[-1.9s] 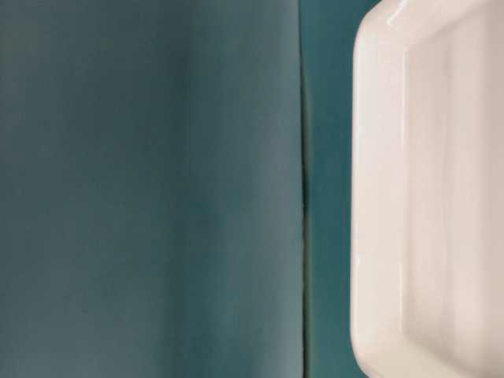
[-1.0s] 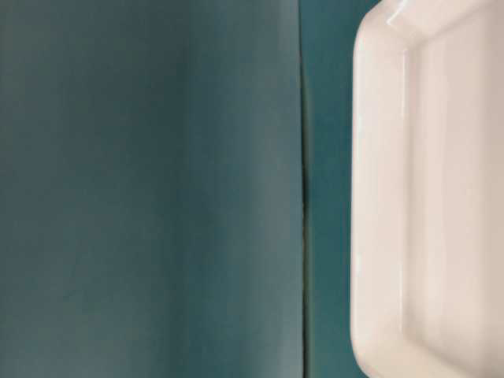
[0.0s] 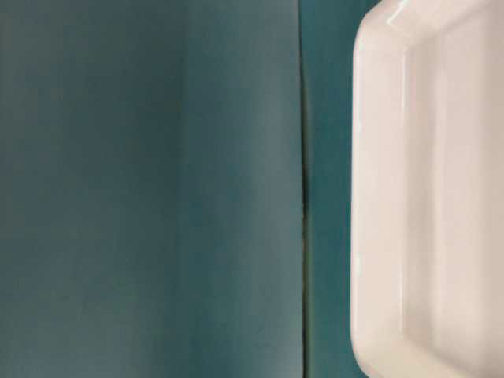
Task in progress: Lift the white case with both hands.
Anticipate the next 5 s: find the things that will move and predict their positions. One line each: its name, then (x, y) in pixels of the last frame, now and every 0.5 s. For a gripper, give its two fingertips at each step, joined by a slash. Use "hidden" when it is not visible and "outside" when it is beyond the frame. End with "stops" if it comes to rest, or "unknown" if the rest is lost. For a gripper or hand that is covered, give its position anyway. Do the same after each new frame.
white plastic case: (439, 193) (439, 193) (439, 193) (439, 193) (439, 193) (439, 193) (436, 192) (415, 190) (381, 189) (348, 187) (166, 178)
right gripper: outside outside outside (379, 3)/(372, 3) (393, 22)/(385, 25) (396, 29)/(388, 31) outside outside outside outside outside

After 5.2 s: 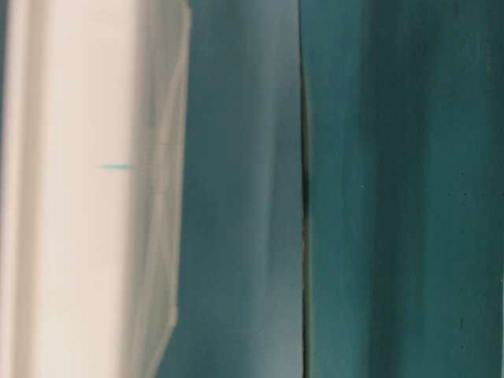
white plastic case: (92, 175) (43, 167) (13, 161) hidden hidden hidden (143, 188) (257, 190) (348, 190) (404, 188) (433, 189)
right gripper: outside outside outside outside outside outside outside outside (321, 1)/(162, 5) (379, 0)/(223, 13) (424, 3)/(269, 24)

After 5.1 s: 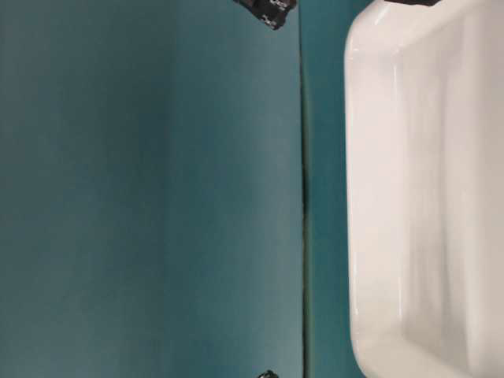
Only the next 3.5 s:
right gripper: (432, 4)/(277, 26) (438, 0)/(291, 21) (438, 0)/(305, 9) (412, 2)/(281, 11) (322, 1)/(230, 12) (232, 1)/(179, 13) (148, 3)/(92, 1) outside

